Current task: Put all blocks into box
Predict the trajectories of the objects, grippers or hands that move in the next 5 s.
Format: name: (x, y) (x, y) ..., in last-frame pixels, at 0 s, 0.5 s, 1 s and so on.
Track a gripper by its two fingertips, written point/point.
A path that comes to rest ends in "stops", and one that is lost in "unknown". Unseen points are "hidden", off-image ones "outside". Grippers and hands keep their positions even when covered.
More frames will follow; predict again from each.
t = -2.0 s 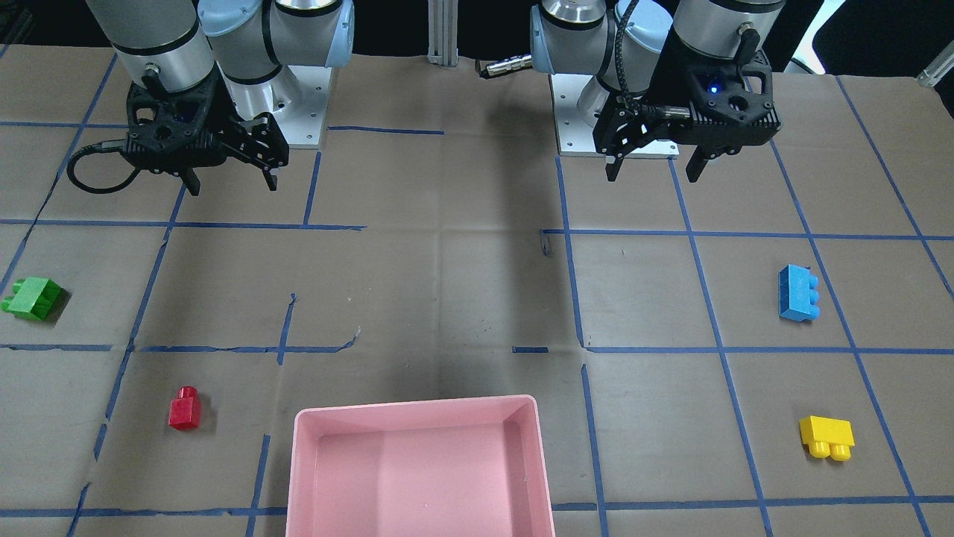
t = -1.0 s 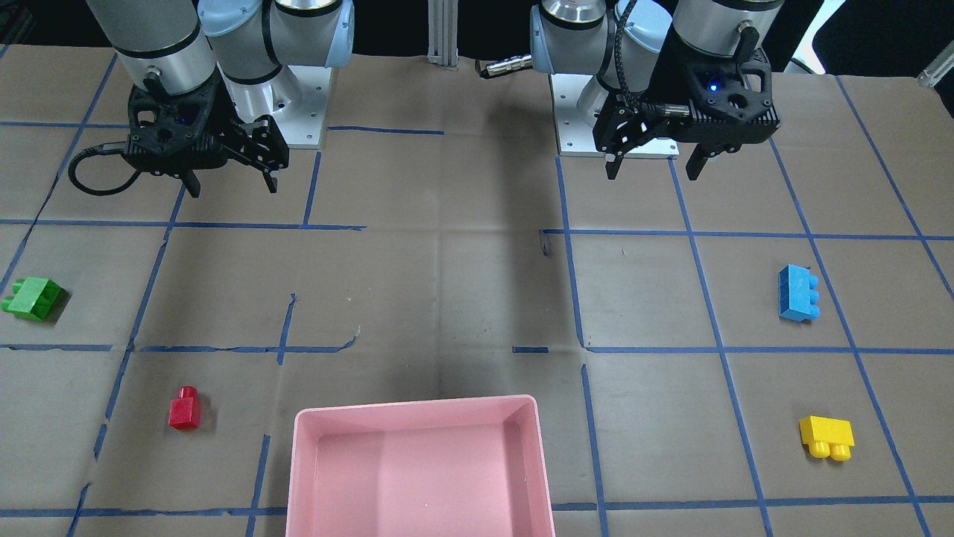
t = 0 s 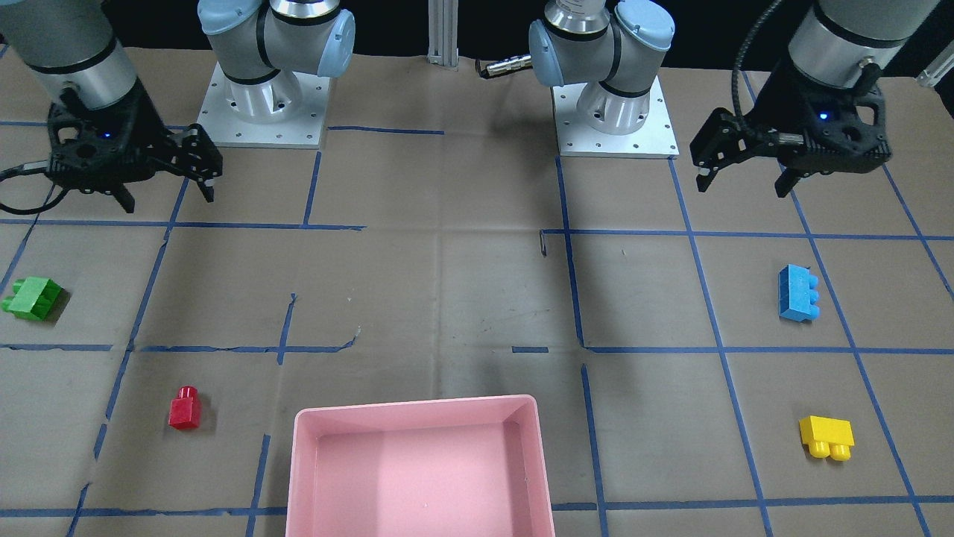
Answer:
green block: (34, 298) (34, 298) (34, 298) (34, 298) (34, 298) (34, 298) (33, 299) (30, 301) (21, 297) (10, 290) (103, 327)
blue block: (799, 292) (799, 292) (799, 292) (799, 292) (799, 292) (799, 292) (806, 294) (829, 300) (863, 304) (906, 306) (797, 360)
robot's left gripper: (776, 194)/(704, 188) (886, 194)/(821, 182) (916, 218)/(854, 201) (892, 275)/(836, 257) (848, 303)/(800, 283) (823, 310)/(778, 291) (813, 309)/(773, 292) (821, 312)/(790, 299) (899, 328)/(859, 317) (927, 325)/(883, 319) (859, 356)/(810, 355)
robot's right gripper: (203, 200)/(131, 210) (77, 218)/(4, 221) (39, 254)/outside (4, 290)/outside (23, 302)/outside (61, 295)/(11, 292) (64, 296)/(14, 293) (60, 298)/(10, 295) (55, 298)/(15, 296) (32, 289)/outside (29, 270)/outside

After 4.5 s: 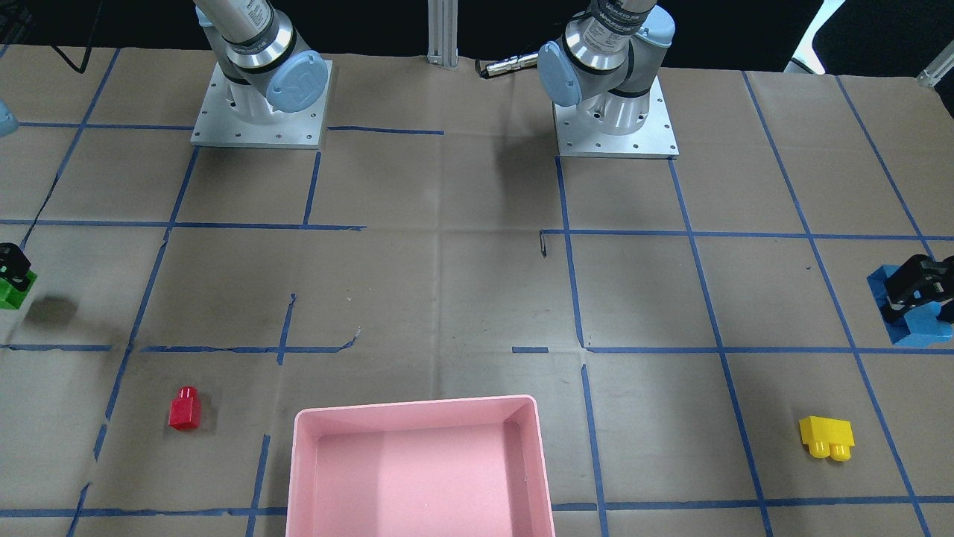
green block: (9, 289) (110, 330) (212, 371) (314, 412) (359, 446) (404, 480) stops
blue block: (909, 306) (788, 365) (666, 424) (544, 483) (506, 494) (470, 504) stops
robot's left gripper: (925, 325)/(880, 320) (850, 361)/(801, 361) (691, 435)/(639, 439) (576, 490)/(527, 497) (541, 505)/(496, 514) (528, 495)/(465, 510) (611, 498)/(538, 516) (773, 403)/(695, 406) (904, 345)/(825, 335) outside/(880, 367) (946, 437)/(893, 371)
robot's right gripper: (28, 287)/outside (35, 273)/outside (184, 317)/(144, 335) (326, 387)/(290, 417) (367, 423)/(328, 461) (350, 420)/(289, 476) (210, 391)/(135, 427) (137, 375)/(66, 394) (176, 386)/(118, 400) (201, 396)/(146, 410) (213, 403)/(159, 418)

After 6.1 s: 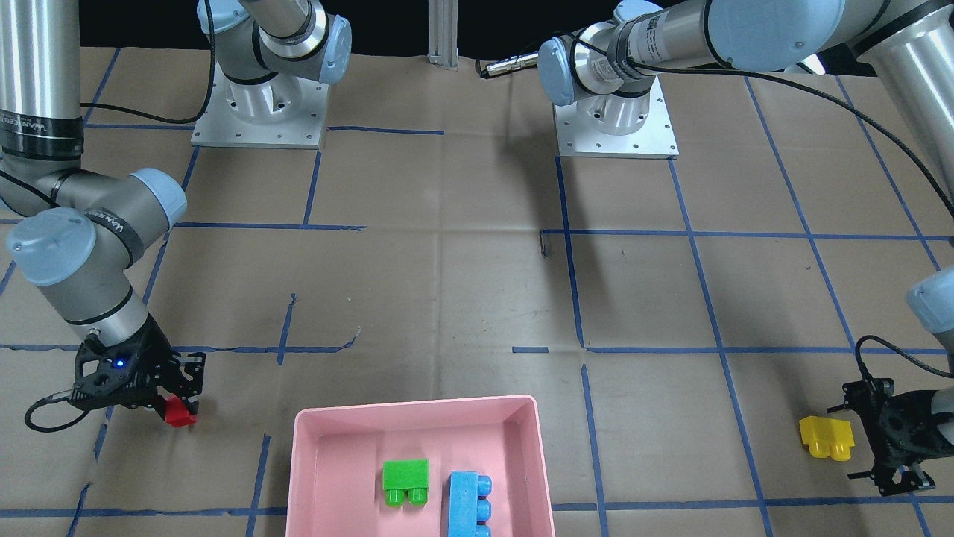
red block: (179, 409) (151, 393) (221, 417) (343, 462) (465, 507) (512, 524) (514, 524) stops
yellow block: (826, 437) (826, 437) (832, 438) (841, 439) (851, 440) (830, 440) (793, 440) (755, 440) (613, 470) (503, 495) (504, 502)
robot's left gripper: (854, 474)/(834, 414) (842, 461)/(823, 404) (831, 457)/(814, 402) (827, 457)/(813, 408) (841, 459)/(829, 422) (904, 461)/(877, 421) (895, 462)/(847, 425) (784, 446)/(730, 424) (616, 436)/(566, 436) (514, 484)/(469, 491) (507, 492)/(457, 501)
robot's right gripper: (198, 409)/(175, 414) (160, 397)/(134, 402) (269, 398)/(240, 407) (458, 501)/(430, 514) (512, 528)/outside (474, 495)/(398, 528) (330, 363)/(244, 390) (279, 223)/(192, 239) (285, 138)/(206, 149) (288, 102)/(214, 113) (287, 108)/(213, 118)

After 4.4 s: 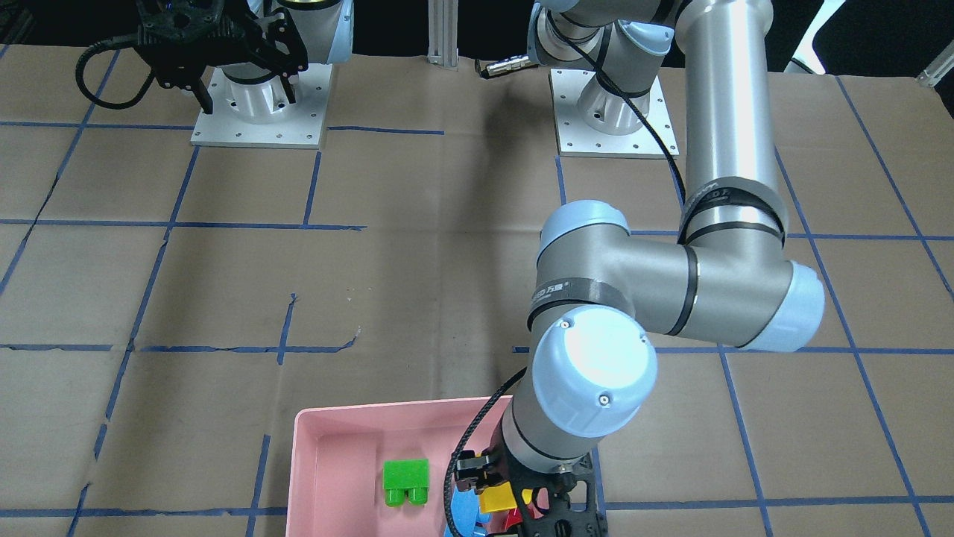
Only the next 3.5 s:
robot's left gripper: (529, 473)/(483, 480) (506, 490)/(460, 498) (526, 485)/(455, 496) (596, 408)/(520, 411) (660, 295)/(587, 293) (683, 230)/(610, 229) (686, 222)/(613, 221) (685, 222)/(612, 221)
robot's right gripper: (288, 105)/(213, 115) (287, 107)/(213, 117) (287, 109)/(213, 120) (287, 114)/(214, 124) (288, 126)/(214, 137) stops

